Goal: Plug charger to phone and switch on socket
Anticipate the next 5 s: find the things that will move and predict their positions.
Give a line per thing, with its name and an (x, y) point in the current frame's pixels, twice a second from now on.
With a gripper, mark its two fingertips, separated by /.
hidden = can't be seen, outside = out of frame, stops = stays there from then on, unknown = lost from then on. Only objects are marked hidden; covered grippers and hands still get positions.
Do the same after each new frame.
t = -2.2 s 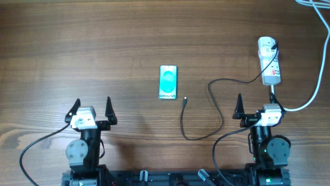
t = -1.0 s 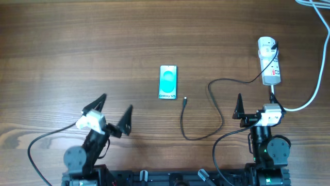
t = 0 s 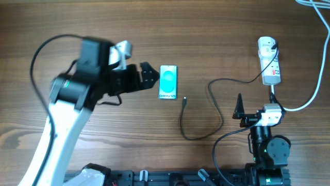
robot's left gripper: (133, 82)/(157, 76) (155, 70)/(182, 68) (157, 78)/(181, 77) (157, 73)/(181, 74) (157, 73)/(181, 74) (157, 76)/(180, 77) (158, 75)/(181, 76) (158, 76)/(181, 77) (157, 81)/(179, 82) stops

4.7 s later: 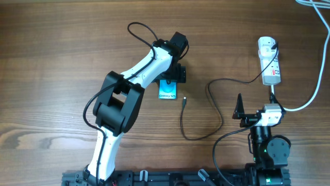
blue-screen smartphone: (168, 82) (167, 82) (167, 82) (167, 83) (171, 84) (172, 73) (167, 56) (166, 52) stops
robot's left gripper: (157, 81)/(179, 81) (158, 81)/(177, 82) (159, 81)/(176, 81) (159, 81)/(176, 82) (161, 81)/(179, 80) (166, 77)/(180, 68) (165, 61)/(168, 43) (165, 58)/(166, 38) stops

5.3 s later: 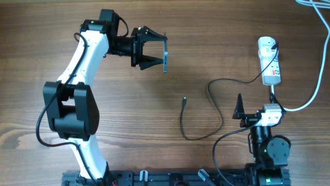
robot's right gripper: (240, 94)/(269, 94) (240, 94)/(269, 94) (240, 94)/(269, 94) (240, 94)/(269, 94) (240, 94)/(269, 94) (238, 95)/(267, 93) (232, 103)/(240, 92) (195, 88)/(201, 79) (150, 72)/(182, 67) (150, 60)/(172, 59) (157, 53)/(174, 54)

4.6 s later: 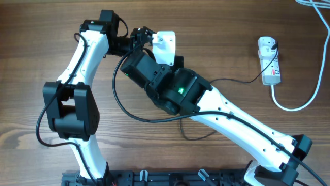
blue-screen smartphone: hidden hidden hidden hidden hidden (170, 51) (169, 56) (168, 55) (163, 58) (150, 64) (138, 66)
robot's left gripper: (164, 60)/(166, 40) (164, 60)/(166, 40) (164, 61)/(166, 40) (164, 61)/(166, 40) (163, 62)/(164, 36) (163, 60)/(164, 36) (164, 53)/(164, 43) (163, 49)/(163, 47) (164, 51)/(164, 50) (147, 63)/(148, 62) (139, 60)/(140, 59)
robot's right gripper: (151, 58)/(172, 58) (157, 53)/(173, 54) (156, 54)/(169, 54) (159, 55)/(166, 54) (163, 54)/(164, 54) (172, 52)/(173, 53) (168, 52)/(168, 53) (166, 51)/(166, 52) (169, 34)/(184, 61) (205, 66)/(233, 78) (184, 93)/(207, 103)

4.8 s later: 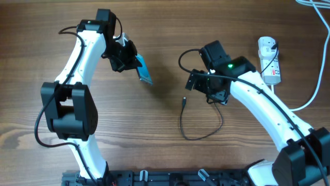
blue-screen smartphone: (142, 68) (133, 64) (124, 59) (119, 57) (119, 58) (119, 58) (119, 58) (119, 58) (119, 58) (124, 51) (150, 27)
black charger cable: (216, 103) (216, 103) (216, 103) (216, 103) (216, 103) (216, 103) (216, 103) (216, 103) (216, 103) (216, 101) (213, 95)
robot's left gripper: (140, 67)/(141, 66) (113, 54)/(114, 54) (115, 52)/(116, 52) (116, 54)/(117, 53) (116, 53)/(117, 52) (116, 53)/(117, 52) (116, 53)/(117, 52) (116, 53)/(117, 52) (116, 53)/(117, 52) (117, 53)/(118, 52) (147, 24)/(148, 23)
robot's right gripper: (189, 87)/(213, 98) (179, 103)/(193, 108) (180, 102)/(193, 108) (178, 105)/(187, 108) (182, 107)/(187, 109) (182, 107)/(186, 109) (183, 107)/(186, 108) (182, 107)/(186, 108) (183, 108)/(186, 109) (185, 108)/(185, 109) (173, 96)/(174, 96)

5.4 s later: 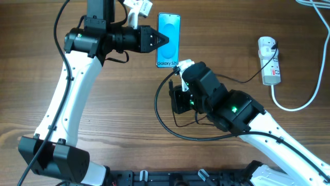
blue-screen smartphone: (168, 40) (170, 42) (171, 42) (171, 42) (171, 42) (171, 42) (171, 42) (170, 42) (170, 40) (168, 49) (165, 66)
robot's left gripper: (166, 40)/(167, 40) (169, 42)/(169, 42) (169, 42)/(169, 42) (169, 42)/(169, 42) (170, 42)/(170, 42) (170, 42)/(170, 42) (169, 42)/(170, 42) (169, 42)/(169, 42) (168, 41)/(169, 41) (167, 44)/(168, 44) (164, 67)/(164, 66)
robot's right gripper: (171, 92)/(171, 92) (168, 86)/(168, 86) (168, 85)/(168, 85) (168, 83)/(168, 83) (167, 83)/(168, 83) (168, 82)/(168, 82) (167, 81)/(167, 81) (167, 80)/(167, 80) (167, 79)/(168, 79) (166, 72)/(179, 69) (198, 82)/(224, 92)

